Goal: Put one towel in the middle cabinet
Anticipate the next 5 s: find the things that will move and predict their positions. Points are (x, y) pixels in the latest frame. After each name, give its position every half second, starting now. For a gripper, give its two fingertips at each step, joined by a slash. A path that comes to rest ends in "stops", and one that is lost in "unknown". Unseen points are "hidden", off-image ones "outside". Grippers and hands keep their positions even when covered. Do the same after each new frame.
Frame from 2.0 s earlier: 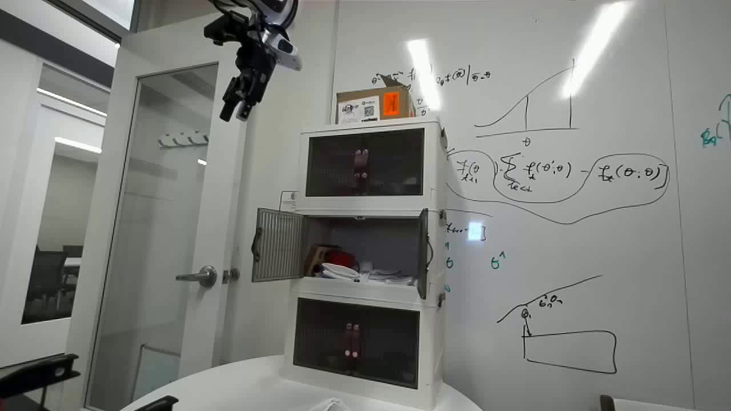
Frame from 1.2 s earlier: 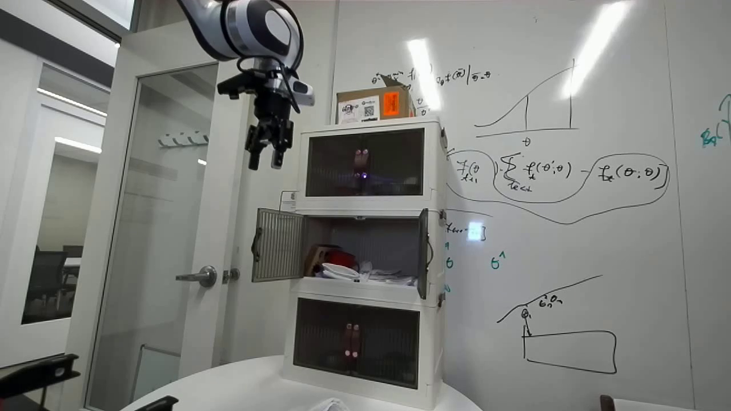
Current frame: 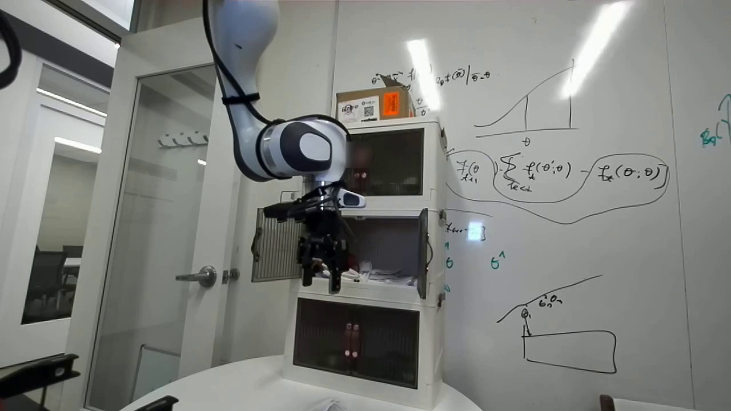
white towel with blue stripes: (322, 408) (322, 408) (322, 408) (322, 408) (322, 408) (322, 408) hidden (311, 410) (312, 393) (320, 337) (342, 272)
gripper: (336, 294)/(310, 287) (337, 294)/(309, 290) (323, 324)/(297, 318) (322, 364)/(300, 352) (328, 403)/(305, 389) outside outside outside (318, 391)/(316, 390) (331, 321)/(329, 319) (351, 251)/(349, 249)

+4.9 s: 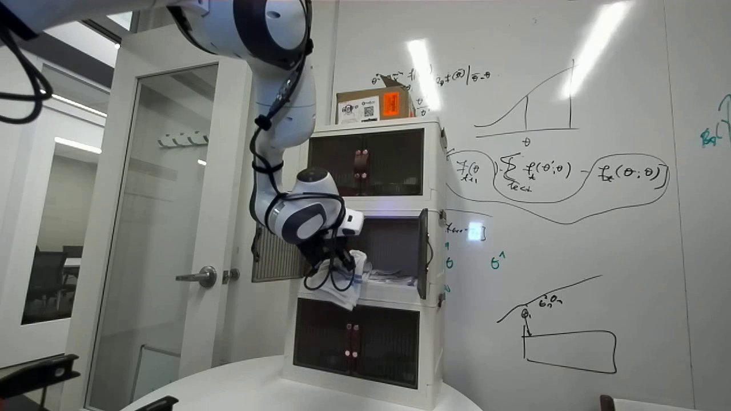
white towel with blue stripes: (336, 280) (357, 250) (371, 262) (380, 267) (385, 269) (390, 270) stops
gripper: (346, 267)/(344, 265) (366, 233)/(364, 231) (380, 249)/(378, 248) (386, 256)/(384, 255) (391, 252)/(389, 251) (395, 250)/(390, 245) (390, 263)/(377, 248) (382, 261)/(369, 244) (393, 264)/(379, 249) (346, 264)/(330, 248) (299, 278)/(277, 264)

